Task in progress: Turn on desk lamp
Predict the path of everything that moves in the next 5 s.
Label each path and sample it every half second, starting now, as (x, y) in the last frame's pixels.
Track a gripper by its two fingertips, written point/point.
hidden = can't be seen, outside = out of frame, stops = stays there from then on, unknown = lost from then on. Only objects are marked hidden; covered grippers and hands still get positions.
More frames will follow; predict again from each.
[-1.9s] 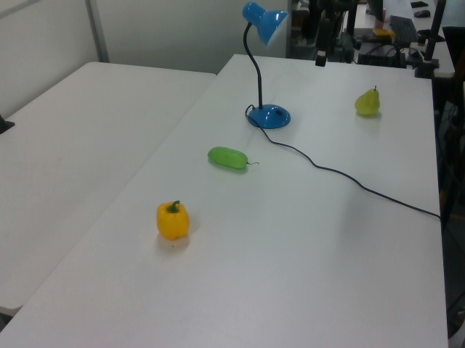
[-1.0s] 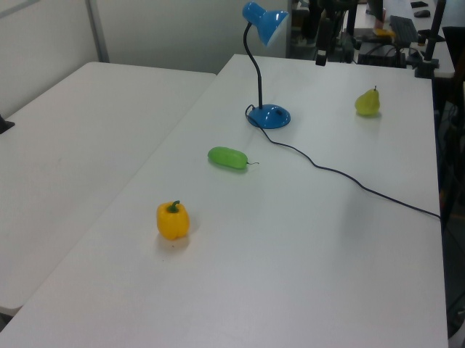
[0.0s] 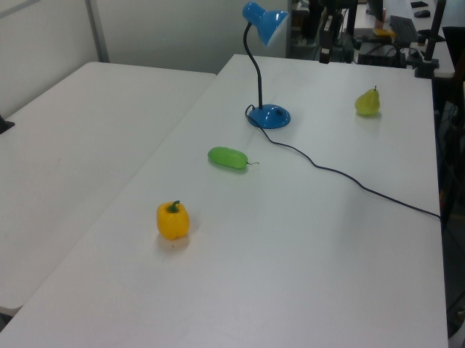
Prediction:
gripper: (324, 63)/(324, 63) (324, 62)/(324, 62) (332, 66)/(332, 66) (325, 82)/(325, 82) (312, 92)/(312, 92) (299, 98)/(299, 99) (292, 100)/(292, 100) (286, 102)/(286, 102) (282, 105)/(282, 105) stops

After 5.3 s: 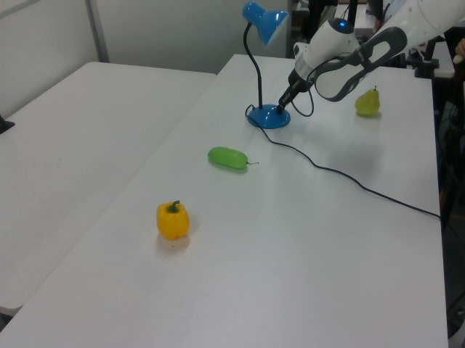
gripper: (280, 109)/(279, 109) (278, 109)/(278, 109) (277, 109)/(277, 109) (277, 109)/(276, 109) (277, 109)/(276, 109) (277, 109)/(277, 109) (286, 114)/(286, 114) (320, 106)/(316, 111) (353, 63)/(342, 74) (354, 37)/(338, 44) (340, 55)/(329, 65)

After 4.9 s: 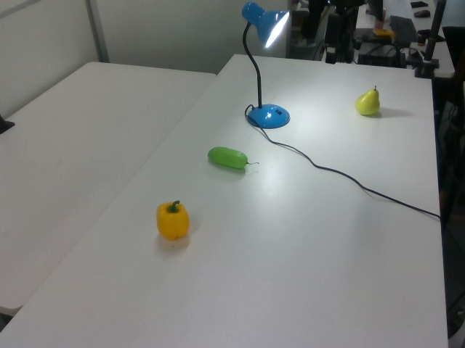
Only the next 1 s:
gripper: (341, 54)/(330, 64) (325, 60)/(320, 72) (322, 54)/(321, 67)

